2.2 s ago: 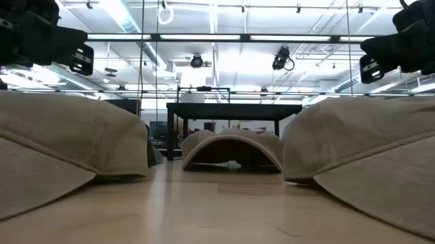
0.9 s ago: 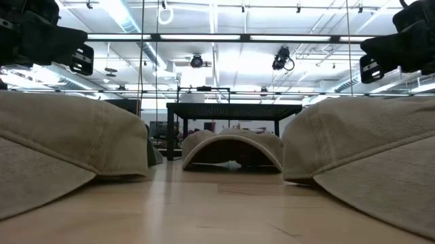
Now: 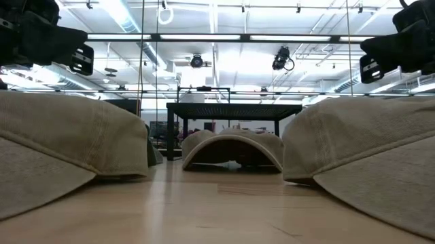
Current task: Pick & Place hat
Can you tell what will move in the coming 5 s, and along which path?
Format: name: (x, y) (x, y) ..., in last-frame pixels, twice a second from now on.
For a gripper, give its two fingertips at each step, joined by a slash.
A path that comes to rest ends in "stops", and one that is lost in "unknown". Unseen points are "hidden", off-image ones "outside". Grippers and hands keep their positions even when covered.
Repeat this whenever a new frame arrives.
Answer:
robot's right gripper: (364, 45)/(362, 47) (364, 45)/(362, 47) (364, 45)/(362, 47) (364, 45)/(362, 47) (364, 45)/(362, 47) (364, 40)/(361, 42) (361, 38)/(359, 40) (360, 23)/(357, 25) (354, 4)/(352, 6) outside outside

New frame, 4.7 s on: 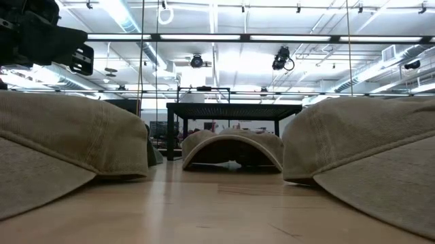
robot's right gripper: outside outside outside outside outside outside outside (346, 4)/(344, 5) (365, 40)/(362, 40) (391, 66)/(369, 65) (399, 77)/(373, 74)

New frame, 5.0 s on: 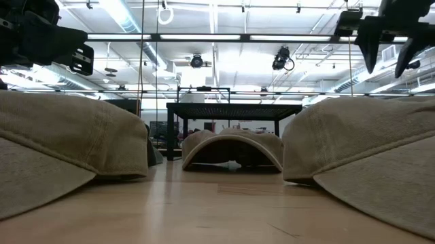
dark green baseball cap: hidden hidden hidden hidden hidden hidden hidden hidden (296, 42) (285, 48) (269, 55)
robot's right gripper: (399, 77)/(373, 74) (404, 82)/(379, 80) (416, 89)/(391, 87) (407, 104)/(383, 104) (414, 122)/(392, 124) (402, 123)/(398, 123) (396, 102)/(395, 102) (358, 48)/(357, 48) (302, 19)/(302, 19) (283, 30)/(283, 30) (269, 39)/(270, 39)

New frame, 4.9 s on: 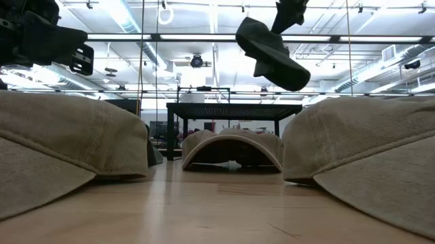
dark green baseball cap: (271, 55) (260, 54) (256, 55) (252, 56) (248, 58) (246, 56) (245, 54) stops
robot's right gripper: (271, 38)/(271, 38) (266, 38)/(266, 38) (257, 41)/(257, 41) (254, 42)/(254, 42) (255, 43)/(255, 43) (252, 41)/(252, 41) stops

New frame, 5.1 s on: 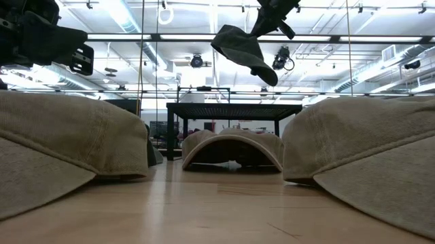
dark green baseball cap: (243, 54) (253, 61) (259, 65) (263, 85) (259, 88) stops
robot's right gripper: (250, 39)/(250, 39) (260, 47)/(260, 48) (264, 50)/(264, 50) (261, 72)/(262, 72) (257, 72)/(258, 72) (256, 70)/(256, 70) (256, 71)/(256, 71) (257, 72)/(258, 72) stops

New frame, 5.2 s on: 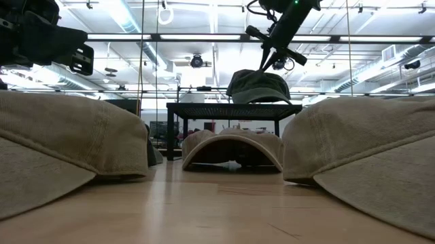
dark green baseball cap: (258, 88) (261, 99) stops
robot's right gripper: (259, 73)/(260, 73) (257, 72)/(262, 74) (252, 67)/(261, 73) (246, 37)/(254, 45) (242, 17)/(247, 26) (248, 26)/(250, 36) (299, 22)/(292, 41) (321, 11)/(309, 33) (342, 53)/(327, 71) (375, 65)/(353, 91) (386, 101)/(362, 121)

